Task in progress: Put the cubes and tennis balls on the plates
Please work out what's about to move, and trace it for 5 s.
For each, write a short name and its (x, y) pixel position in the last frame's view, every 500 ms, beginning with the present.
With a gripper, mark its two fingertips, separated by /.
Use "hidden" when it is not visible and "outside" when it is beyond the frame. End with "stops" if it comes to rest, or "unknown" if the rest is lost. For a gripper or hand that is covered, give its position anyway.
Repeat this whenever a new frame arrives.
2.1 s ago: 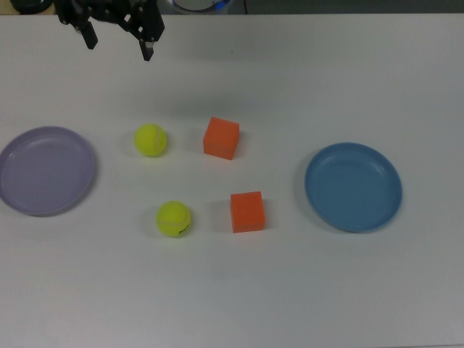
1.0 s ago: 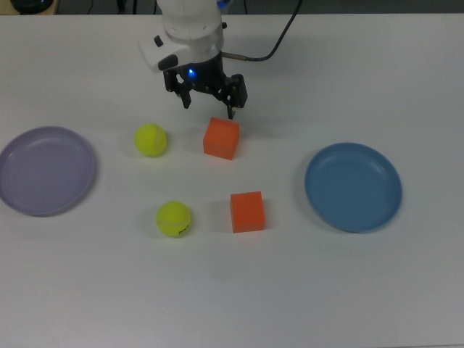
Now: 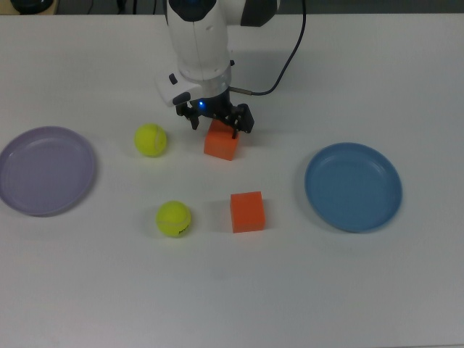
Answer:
orange cube: (222, 139) (222, 142) (222, 142) (222, 142) (222, 142) (222, 141) (222, 141) (237, 148) (301, 151) (340, 168) (345, 181)
gripper: (197, 128)/(235, 138) (200, 131)/(237, 140) (194, 121)/(232, 131) (200, 126)/(237, 136) (205, 132)/(242, 141) (204, 132)/(241, 141) (205, 133)/(243, 142) (217, 142)/(246, 148) (294, 144)/(326, 144) (331, 172)/(360, 173) (321, 175)/(369, 177)

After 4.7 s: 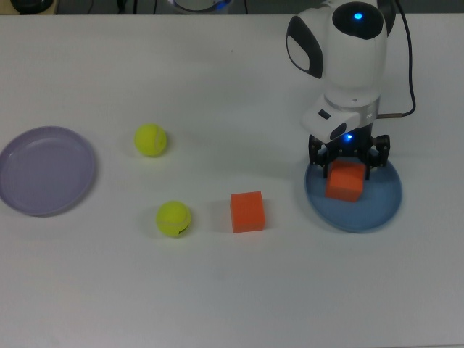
orange cube: (248, 212) (248, 212) (248, 212) (248, 212) (248, 212) (266, 209) (333, 171) (347, 163) stops
gripper: (328, 176)/(364, 177) (289, 174)/(337, 174) (222, 187)/(268, 182) (221, 196)/(264, 191) (230, 212)/(273, 205) (250, 219)/(279, 214) (323, 168)/(354, 161) (329, 167)/(359, 162) (325, 160)/(372, 151) (230, 103)/(281, 107) (136, 117)/(178, 129)

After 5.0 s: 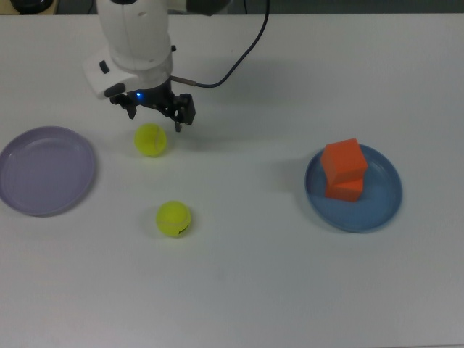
yellow tennis ball: (151, 140) (151, 140) (151, 140) (126, 143) (52, 149) (61, 155) (66, 159) stops
yellow tennis ball: (174, 219) (174, 219) (174, 219) (174, 219) (174, 219) (174, 219) (174, 219) (173, 219) (156, 219) (96, 209) (45, 190)
gripper: (136, 117)/(178, 129) (130, 123)/(170, 134) (130, 134)/(169, 144) (114, 143)/(141, 150) (44, 147)/(70, 157) (35, 155)/(72, 169) (113, 174)/(156, 180) (144, 204)/(186, 208) (159, 218)/(188, 222) (67, 199)/(96, 209) (37, 189)/(63, 202)

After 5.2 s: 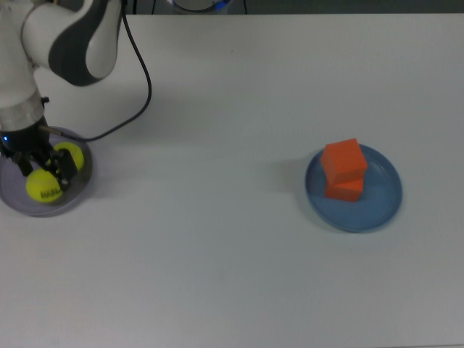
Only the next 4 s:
yellow tennis ball: (44, 186) (11, 173) (12, 163) (17, 154) stops
gripper: (32, 176)/(65, 190) (78, 109)/(126, 118) (118, 91)/(168, 98) (126, 83)/(176, 88) (126, 83)/(177, 88) (126, 83)/(177, 88) (125, 80)/(176, 86) (124, 78)/(175, 84) (124, 76)/(175, 82)

